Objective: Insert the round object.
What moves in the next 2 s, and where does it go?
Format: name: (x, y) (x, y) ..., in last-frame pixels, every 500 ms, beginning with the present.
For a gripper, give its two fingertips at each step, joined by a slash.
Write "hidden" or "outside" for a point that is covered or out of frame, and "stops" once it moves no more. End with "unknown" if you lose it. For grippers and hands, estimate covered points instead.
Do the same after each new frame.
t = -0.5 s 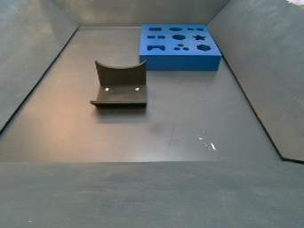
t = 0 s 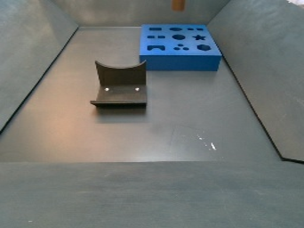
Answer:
brown cylindrical peg: (179, 4) (185, 13) (182, 18) (181, 24) (181, 28)
robot gripper: outside (178, 3)/(195, 4) (175, 11)/(192, 12) (173, 20)/(190, 21) (173, 26)/(189, 27)

